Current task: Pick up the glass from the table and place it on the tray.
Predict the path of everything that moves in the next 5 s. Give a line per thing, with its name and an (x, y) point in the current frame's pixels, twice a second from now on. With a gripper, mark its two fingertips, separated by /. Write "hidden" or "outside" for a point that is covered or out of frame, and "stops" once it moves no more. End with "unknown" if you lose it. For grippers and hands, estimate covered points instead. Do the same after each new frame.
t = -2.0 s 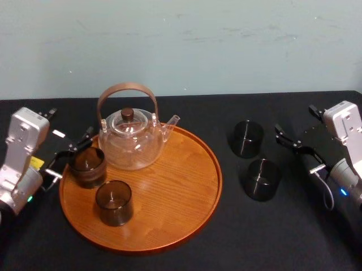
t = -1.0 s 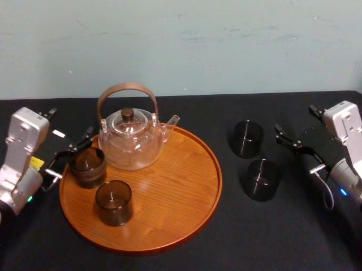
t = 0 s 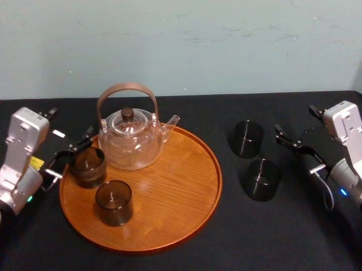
robot's right gripper: (278, 124)/(311, 108) (278, 125)/(310, 108) (276, 138)/(307, 119) (267, 161)/(297, 140) (263, 180)/(292, 160) (263, 188)/(291, 168) (259, 188)/(286, 169) (250, 182)/(276, 164) (244, 180)/(269, 162) stops

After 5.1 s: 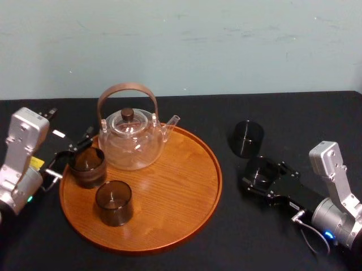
smoky glass cup: (261, 177) (253, 173) (236, 173) (206, 180) (182, 189) (170, 195) (166, 200) stops
robot's right gripper: (245, 178)/(267, 163) (243, 173)/(266, 157) (220, 176)/(241, 156) (190, 185)/(210, 163) (165, 197)/(183, 172) (153, 201)/(171, 176) (150, 208)/(168, 182) (150, 208)/(168, 183) (150, 209)/(169, 181) (153, 198)/(173, 169) (165, 185)/(187, 154)

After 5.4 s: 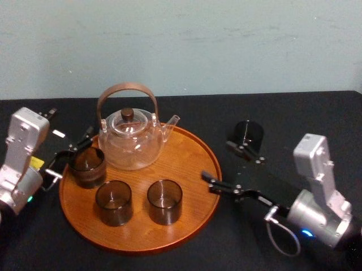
smoky glass cup: (247, 139) (247, 139) (247, 139) (247, 139) (247, 139) (247, 139) (247, 138) (248, 138) (244, 137) (234, 136) (223, 135)
robot's right gripper: (204, 170)/(228, 144) (255, 163)/(283, 144) (257, 161)/(284, 146) (248, 149)/(274, 136) (249, 143)/(274, 130) (244, 137)/(268, 126) (236, 134)/(260, 123) (234, 135)/(258, 124) (236, 134)/(257, 124) (235, 134)/(256, 124) (219, 129)/(240, 117)

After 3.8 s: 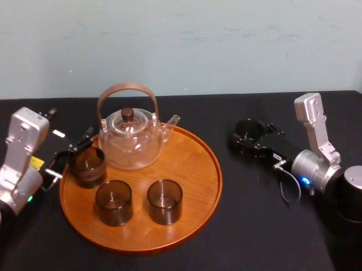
smoky glass cup: (248, 138) (238, 137) (228, 136) (213, 138) (198, 146) (185, 152) (185, 153) stops
robot's right gripper: (235, 134)/(258, 124) (236, 134)/(257, 124) (230, 128)/(251, 117) (197, 138)/(217, 123) (175, 149)/(194, 133) (171, 152)/(190, 136) (171, 154)/(190, 137) (171, 155)/(192, 136) (174, 146)/(195, 126) (200, 130)/(223, 111) (253, 126)/(280, 112)

